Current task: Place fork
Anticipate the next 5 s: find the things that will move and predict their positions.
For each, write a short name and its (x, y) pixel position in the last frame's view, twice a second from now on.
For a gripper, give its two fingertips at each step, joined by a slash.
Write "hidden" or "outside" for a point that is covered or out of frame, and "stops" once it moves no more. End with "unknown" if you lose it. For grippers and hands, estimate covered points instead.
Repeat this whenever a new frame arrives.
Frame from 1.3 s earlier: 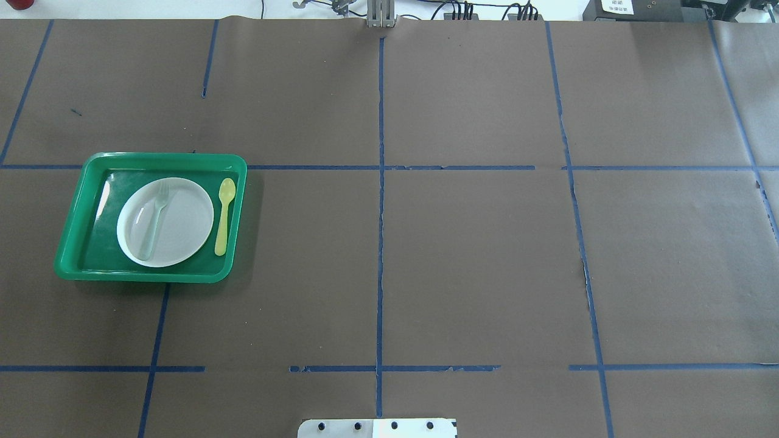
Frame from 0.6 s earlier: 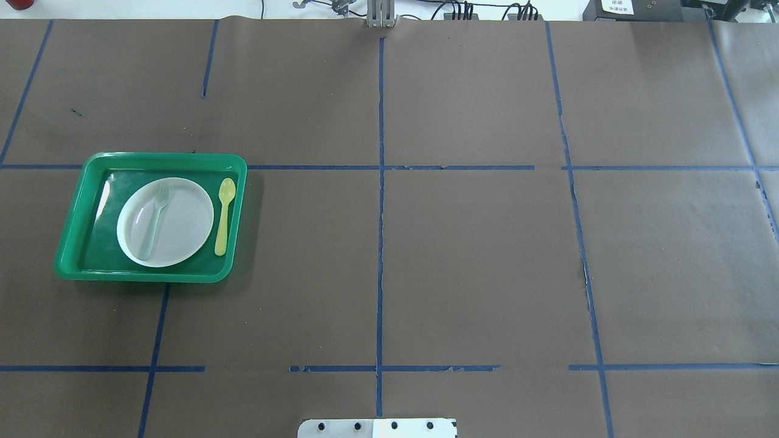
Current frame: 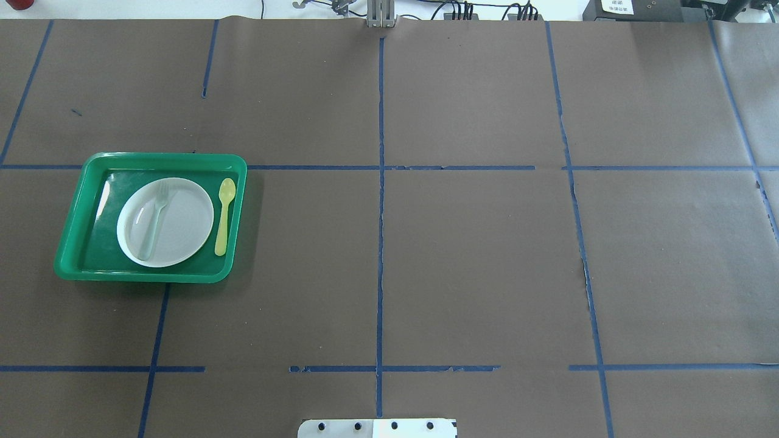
pale green plastic fork: (156, 219) (156, 219) (156, 219) (156, 219) (156, 219) (156, 219) (148, 214) (135, 206) (122, 202) (108, 204) (97, 206)
robot's left gripper: outside (9, 167)/(52, 171) (98, 188)/(134, 193) (126, 205)/(159, 210) (137, 212)/(167, 217) (145, 216)/(168, 221) (151, 221)/(158, 222) (149, 215)/(156, 217) (110, 200)/(117, 201) (93, 206)/(101, 207) (93, 207)/(102, 208)

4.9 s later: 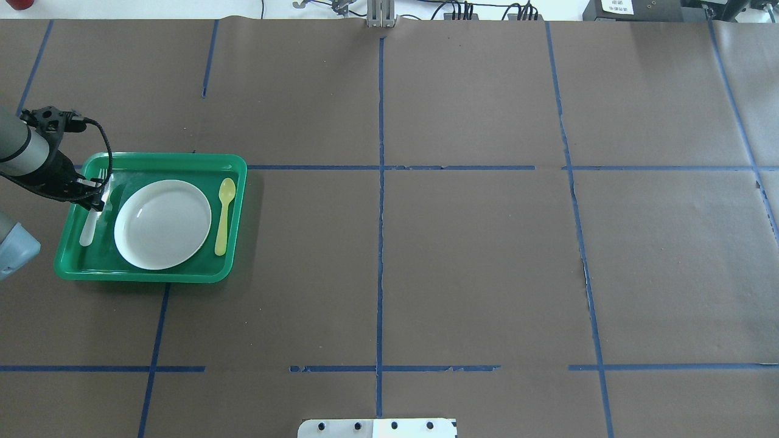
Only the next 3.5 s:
robot's left gripper: (94, 207)/(101, 208) (88, 208)/(107, 209) (48, 179)/(70, 181) outside outside outside stops

